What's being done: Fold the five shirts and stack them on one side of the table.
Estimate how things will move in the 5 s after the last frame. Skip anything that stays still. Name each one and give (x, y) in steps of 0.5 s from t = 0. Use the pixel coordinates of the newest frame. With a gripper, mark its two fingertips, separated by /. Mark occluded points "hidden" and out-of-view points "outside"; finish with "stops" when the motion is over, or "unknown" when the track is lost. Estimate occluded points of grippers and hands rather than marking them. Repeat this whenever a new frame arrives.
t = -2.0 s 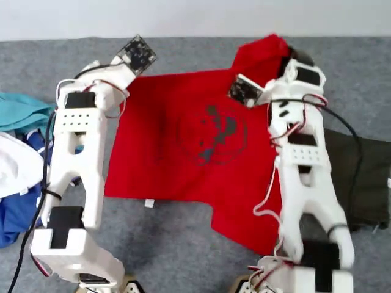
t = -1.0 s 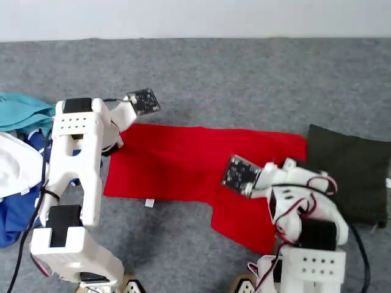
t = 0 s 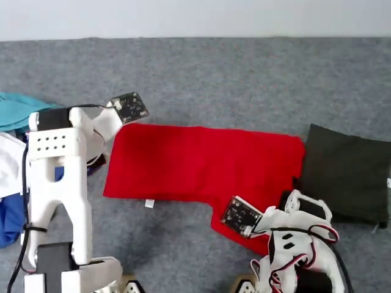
red T-shirt: (214, 175) (214, 175) (214, 175) (214, 175) (214, 175) (214, 175) (209, 168) (206, 163) (206, 164) (209, 169) (211, 172)
left gripper: (90, 172)/(104, 162) (145, 180)/(155, 180) (198, 193)/(205, 203) (235, 222)/(238, 234) (241, 227)/(243, 235) (247, 232)/(249, 235) (245, 205)/(247, 208) (240, 177)/(243, 181) (238, 174)/(241, 179) (245, 193)/(248, 200) (250, 200)/(254, 209)
right gripper: (281, 206)/(294, 193) (305, 213)/(315, 207) (325, 219)/(331, 219) stops

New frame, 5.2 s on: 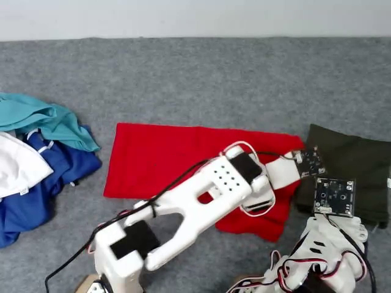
left gripper: (250, 199)/(255, 208) (250, 203)/(255, 214) (250, 208)/(255, 219) (251, 209)/(255, 220) (257, 211)/(260, 219) (261, 214)/(264, 223) (254, 208)/(258, 217) (251, 206)/(255, 215) (251, 207)/(255, 213) (261, 207)/(264, 212) (264, 212)/(267, 217)

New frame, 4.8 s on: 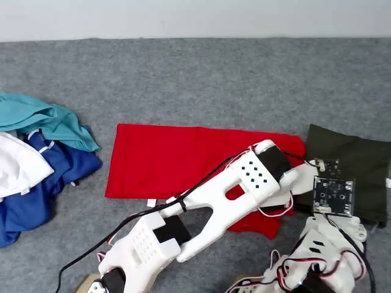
left gripper: (266, 206)/(269, 211) (261, 220)/(263, 225) (258, 224)/(261, 229) (256, 225)/(259, 231) (259, 223)/(262, 229) (261, 222)/(263, 229) (263, 224)/(265, 232) (263, 224)/(266, 233) (259, 219)/(262, 229) (254, 214)/(257, 225) (246, 217)/(249, 225)

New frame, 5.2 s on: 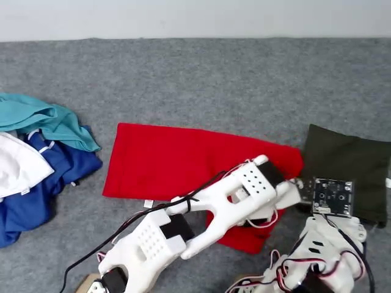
red T-shirt: (209, 178) (209, 178) (209, 178) (210, 178) (210, 178) (210, 178) (210, 178) (208, 176) (205, 172) (202, 167) (202, 166)
left gripper: (243, 220)/(246, 226) (238, 208)/(241, 214) (233, 196)/(237, 202) (229, 187)/(232, 193) (224, 191)/(228, 197) (237, 225)/(240, 234) (244, 239)/(247, 247) (247, 230)/(250, 237) (250, 218)/(252, 222) (247, 195)/(249, 199) (233, 172)/(236, 175)

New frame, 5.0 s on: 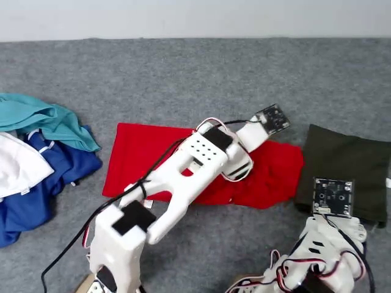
left gripper: (233, 172)/(236, 175) (227, 156)/(232, 161) (241, 178)/(249, 185) (227, 198)/(231, 200) (209, 167)/(214, 169) (231, 180)/(236, 182) (250, 197)/(255, 199) (243, 169)/(248, 171) (243, 152)/(247, 155) (245, 165)/(250, 167) (233, 158)/(238, 160)

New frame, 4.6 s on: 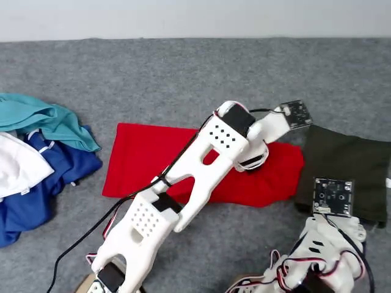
red T-shirt: (202, 166) (202, 166) (202, 166) (202, 166) (200, 166) (199, 166) (197, 166) (193, 165) (175, 161) (192, 161) (214, 164)
left gripper: (246, 168)/(250, 170) (229, 156)/(234, 158) (213, 143)/(218, 145) (171, 189)/(175, 190) (152, 193)/(156, 194) (118, 160)/(130, 164) (110, 160)/(124, 164) (113, 159)/(118, 161) (96, 148)/(100, 150) (141, 138)/(144, 140) (206, 155)/(210, 157)

